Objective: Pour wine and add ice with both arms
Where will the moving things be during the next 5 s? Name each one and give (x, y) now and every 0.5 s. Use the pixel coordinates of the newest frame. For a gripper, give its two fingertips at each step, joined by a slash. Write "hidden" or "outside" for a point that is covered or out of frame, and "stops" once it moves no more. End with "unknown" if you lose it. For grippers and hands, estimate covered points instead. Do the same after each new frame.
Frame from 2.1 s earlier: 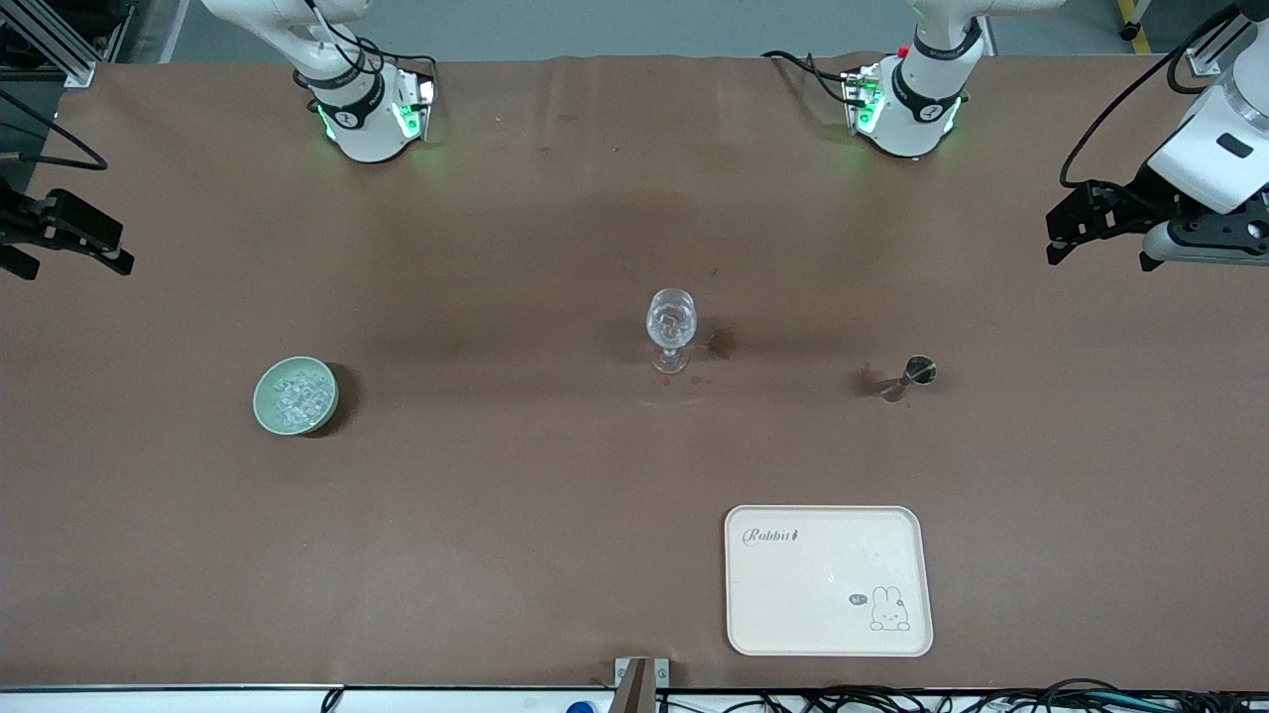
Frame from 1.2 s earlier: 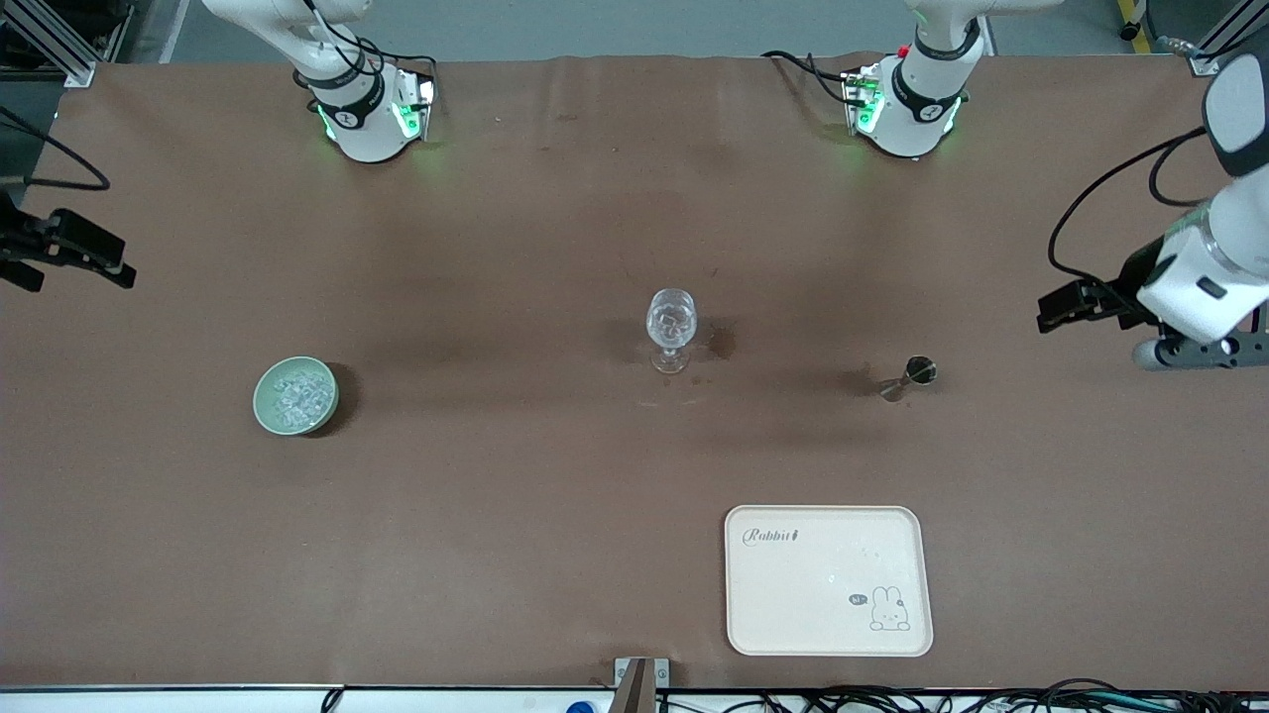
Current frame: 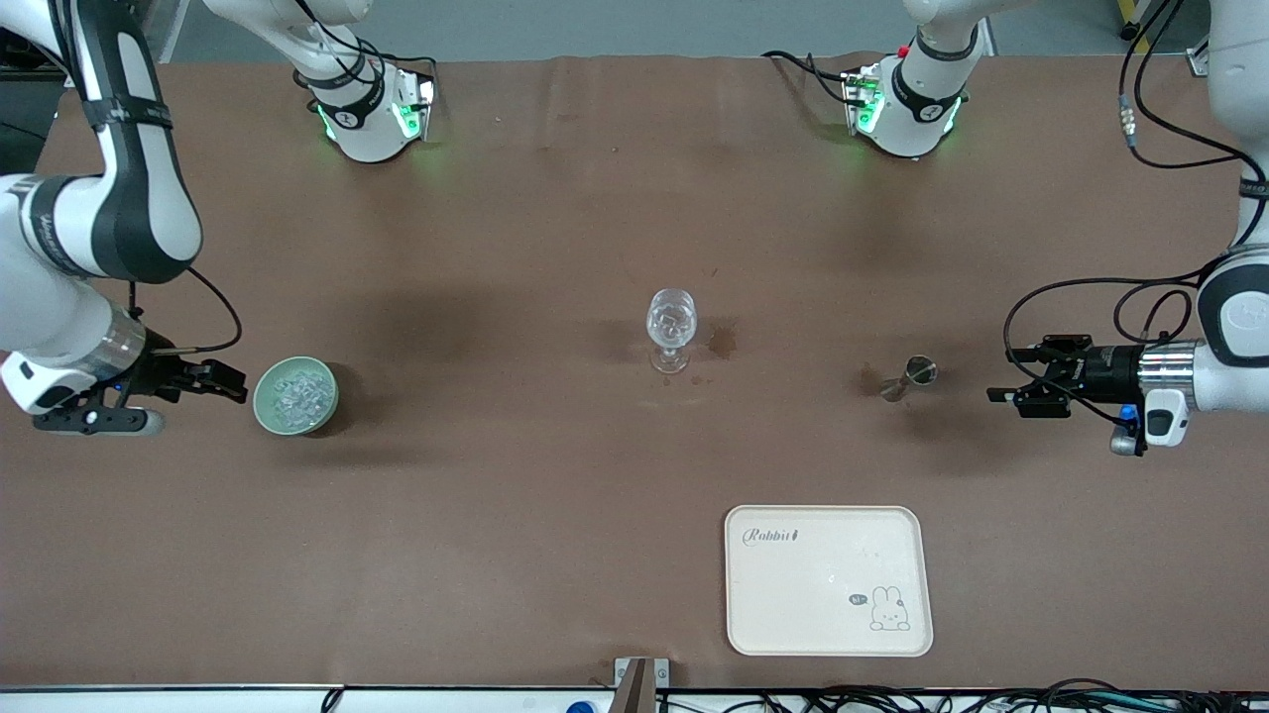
steel jigger: (908, 378) (908, 378) (908, 378) (908, 378) (907, 378) (905, 379) (903, 383) (883, 381) (821, 363) (755, 342) (710, 322)
ice cube: (295, 396) (295, 396) (295, 396) (295, 396) (295, 396) (295, 396) (291, 393) (255, 376) (205, 368) (165, 352) (143, 304)
robot's left gripper: (989, 394)/(1006, 358) (964, 407)/(970, 366) (933, 418)/(933, 376) (914, 415)/(915, 375) (901, 404)/(903, 369) (895, 394)/(897, 374) (890, 390)/(891, 379) (875, 395)/(876, 383) (804, 373)/(807, 360) (753, 358)/(756, 344) (712, 336)/(717, 323)
robot's right gripper: (178, 395)/(240, 396) (208, 393)/(262, 395) (247, 391)/(286, 392) (252, 398)/(288, 400) (259, 397)/(292, 400) (265, 396)/(296, 399) (278, 396)/(289, 397) (239, 383)/(252, 384) (186, 386)/(200, 387) (133, 371)/(152, 370) (116, 321)/(136, 320)

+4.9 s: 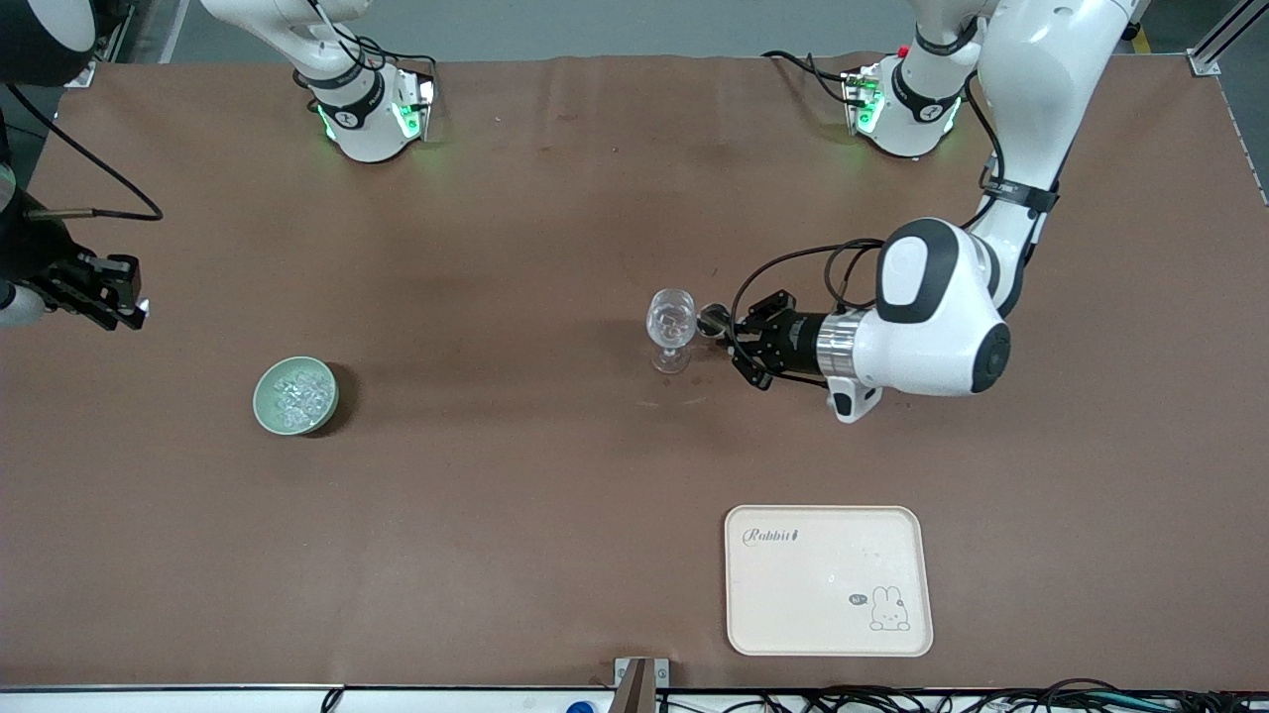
steel jigger: (714, 325) (700, 315) (693, 307) (692, 304) (692, 303) (692, 306) (704, 324) (798, 418) (871, 500) (900, 548) (892, 552)
ice cube: (145, 305) (139, 302) (149, 290) (152, 287) (155, 287) (155, 287) (155, 287) (230, 287) (270, 287) hidden hidden
robot's left gripper: (719, 342)/(723, 329) (711, 329)/(715, 317) (706, 322)/(710, 309) (707, 320)/(711, 307) (707, 319)/(711, 306) (709, 320)/(713, 307) (713, 341)/(717, 327) (786, 420)/(786, 405) (873, 523)/(869, 508) (894, 562)/(887, 548) (883, 568)/(876, 555)
robot's right gripper: (118, 323)/(138, 322) (114, 318)/(134, 317) (125, 305)/(145, 303) (128, 305)/(147, 303) (130, 305)/(149, 303) (130, 305)/(150, 303) (131, 305)/(151, 303) (160, 305)/(179, 304) (356, 306)/(374, 308) (556, 307)/(572, 308) (617, 284)/(632, 285)

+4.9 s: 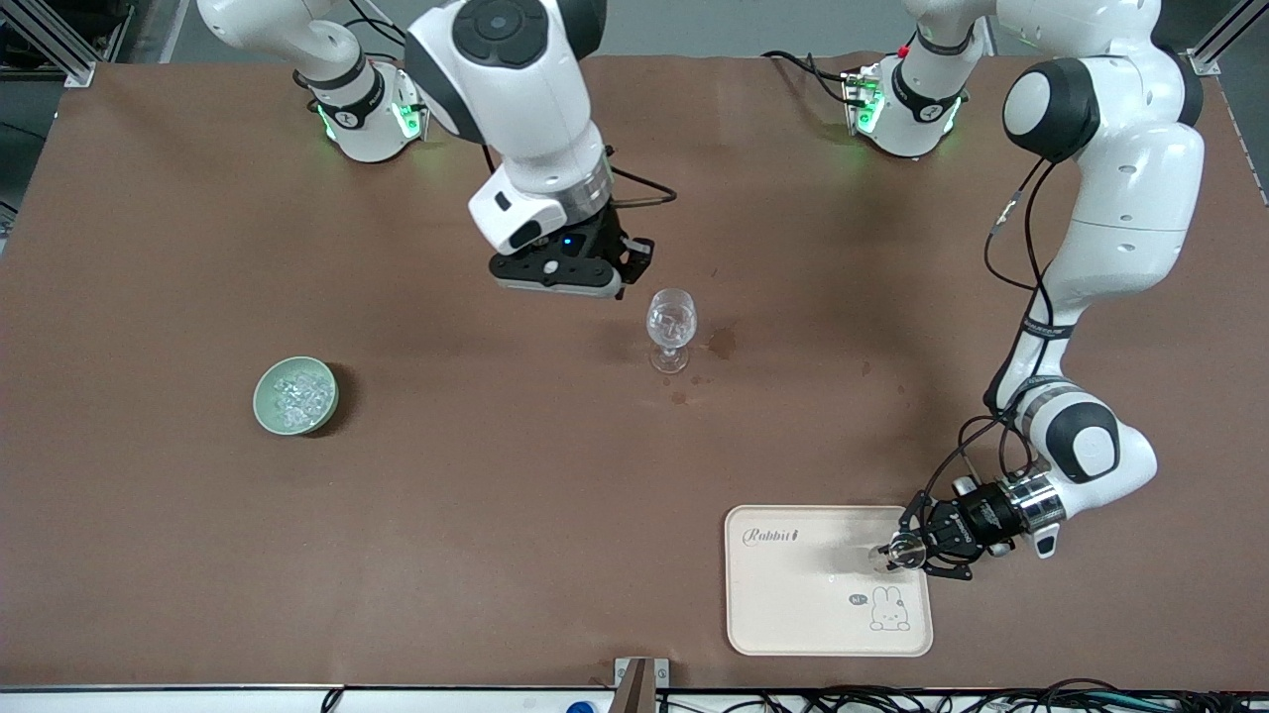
robot's left gripper: (888, 568)/(881, 555) (874, 565)/(867, 552) (877, 572)/(863, 546) (914, 581)/(888, 521) (976, 521)/(972, 461) (1011, 464)/(1032, 409) (1023, 422)/(1076, 385) (1060, 344)/(1143, 329) (1092, 261)/(1185, 258) (1083, 233)/(1173, 229) (1078, 231)/(1167, 227)
robot's right gripper: (604, 290)/(620, 292) (642, 283)/(657, 283) (659, 292)/(674, 293) (663, 300)/(678, 301) (666, 312)/(681, 313) (648, 316)/(687, 319) (547, 328)/(612, 341) (270, 339)/(345, 359) (141, 295)/(222, 306) (74, 258)/(155, 258) (32, 233)/(121, 232)

